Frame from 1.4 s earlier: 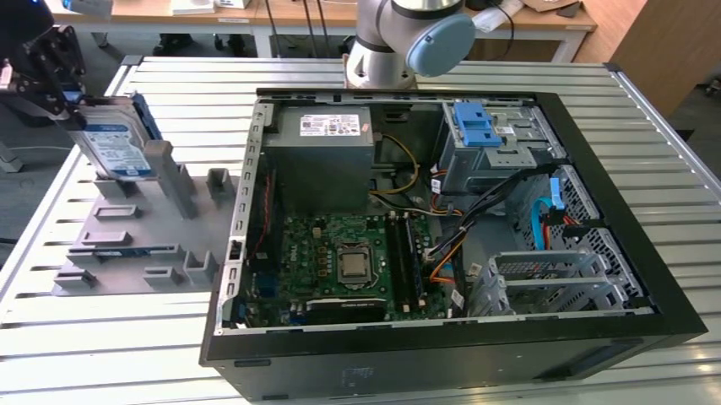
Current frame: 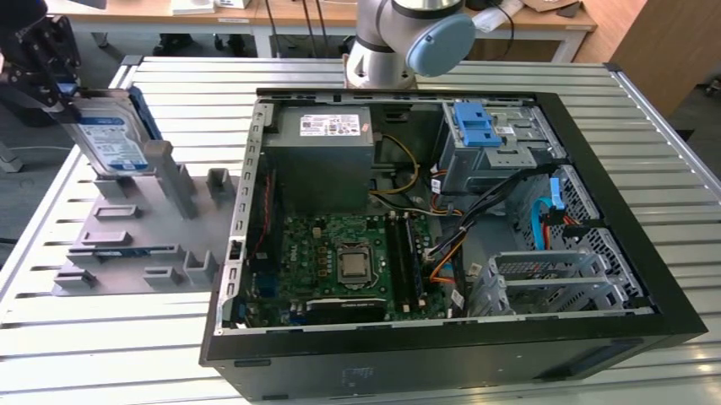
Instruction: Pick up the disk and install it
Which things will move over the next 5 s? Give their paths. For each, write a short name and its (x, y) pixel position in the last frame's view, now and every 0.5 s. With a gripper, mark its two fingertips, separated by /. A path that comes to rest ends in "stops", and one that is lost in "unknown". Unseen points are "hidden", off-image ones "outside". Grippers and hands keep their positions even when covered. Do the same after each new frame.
hard disk in blue caddy: (116, 133) (115, 131) (113, 129) (112, 127) (111, 125) (110, 125) stops
gripper: (82, 112)/(74, 125) (81, 109)/(72, 122) (79, 106)/(70, 119) (77, 103)/(68, 117) (77, 103)/(68, 116) (76, 102)/(67, 116) (76, 101)/(67, 115) stops

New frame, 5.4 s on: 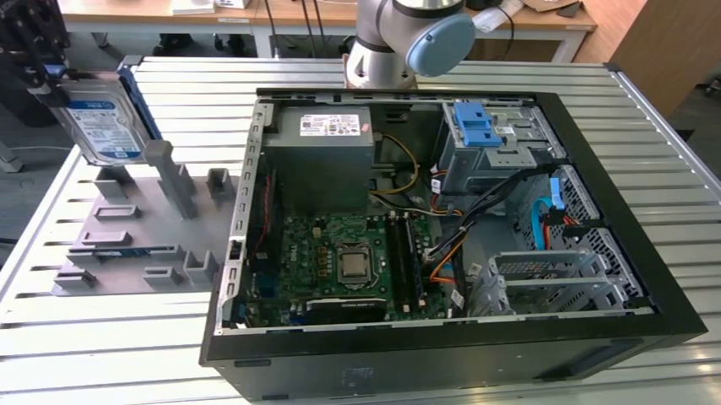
hard disk in blue caddy: (107, 119) (105, 116) (104, 114) (103, 113) (102, 111) (101, 109) (100, 107) (98, 105) (97, 102) stops
gripper: (72, 95)/(62, 109) (70, 93)/(61, 107) (69, 91)/(59, 104) (67, 88)/(57, 102) (66, 86)/(56, 99) (64, 84)/(54, 97) (63, 81)/(52, 95) (61, 79)/(51, 93) (59, 77)/(49, 90) stops

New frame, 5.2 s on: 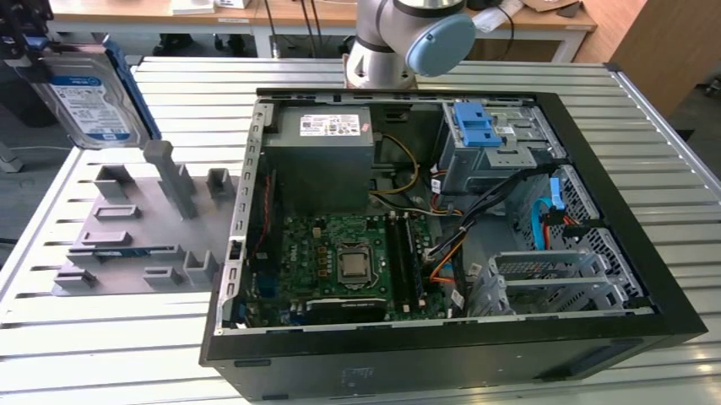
hard disk in blue caddy: (95, 98) (93, 96) (92, 94) (91, 92) (91, 92) (90, 90) (89, 87) (87, 84) (85, 81) (83, 77) (81, 73)
gripper: (56, 71)/(46, 85) (54, 69)/(44, 82) (53, 66)/(42, 80) (52, 66)/(42, 79) (52, 65)/(41, 79) (50, 63)/(40, 77) (48, 60)/(37, 73) (46, 56)/(35, 69) (43, 52)/(32, 66) (41, 48)/(30, 62) (39, 44)/(27, 58)

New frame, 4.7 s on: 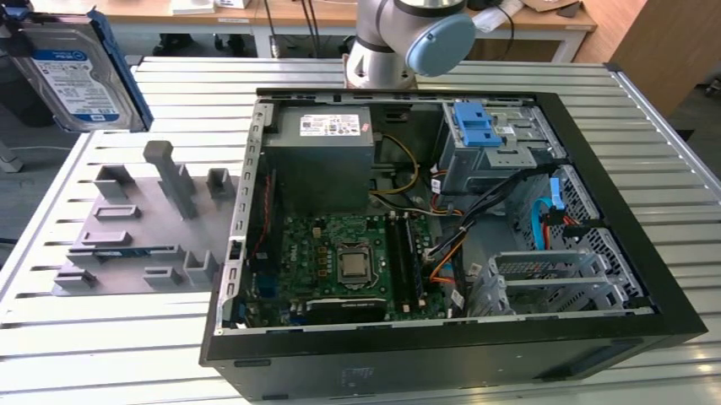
hard disk in blue caddy: (82, 75) (81, 72) (79, 69) (77, 65) (75, 62) (73, 59) (71, 55) (69, 53) (67, 49) (64, 45) (62, 41)
gripper: (40, 47)/(28, 60) (38, 43)/(26, 56) (35, 39)/(23, 52) (32, 35)/(20, 48) (30, 31)/(18, 44) (27, 27)/(15, 40) (25, 23)/(12, 36) (23, 19)/(10, 32) (20, 15)/(7, 28) (18, 11)/(4, 24) (15, 6)/(1, 19)

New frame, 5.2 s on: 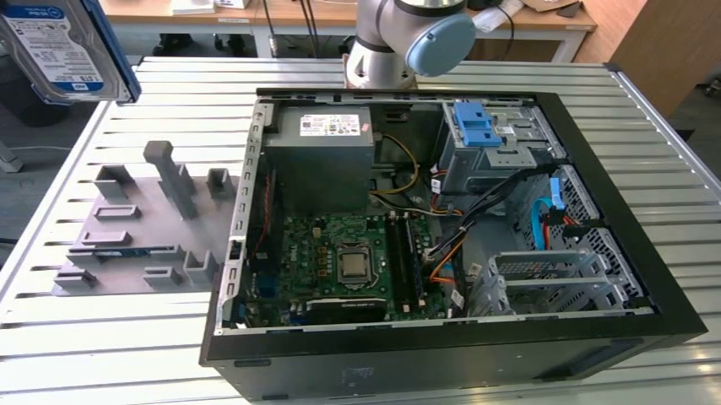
gripper: (14, 5)/(0, 18) (12, 1)/outside outside outside outside outside outside outside outside stops

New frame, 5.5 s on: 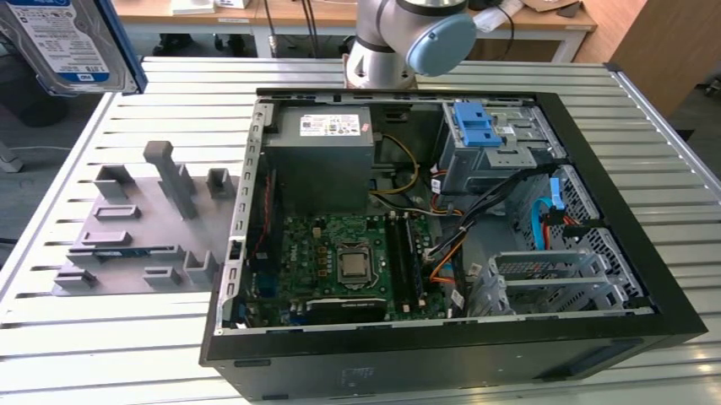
hard disk in blue caddy: (66, 30) (68, 31) (69, 31) (70, 32) (72, 33) (73, 33) (75, 33) (77, 34) (80, 34) stops
gripper: outside/(4, 4) outside/(6, 4) outside/(8, 4) outside/(9, 5) outside/(11, 5) outside/(12, 6) outside/(13, 6) outside/(15, 7) outside/(18, 7) outside/(21, 8) outside/(24, 9)

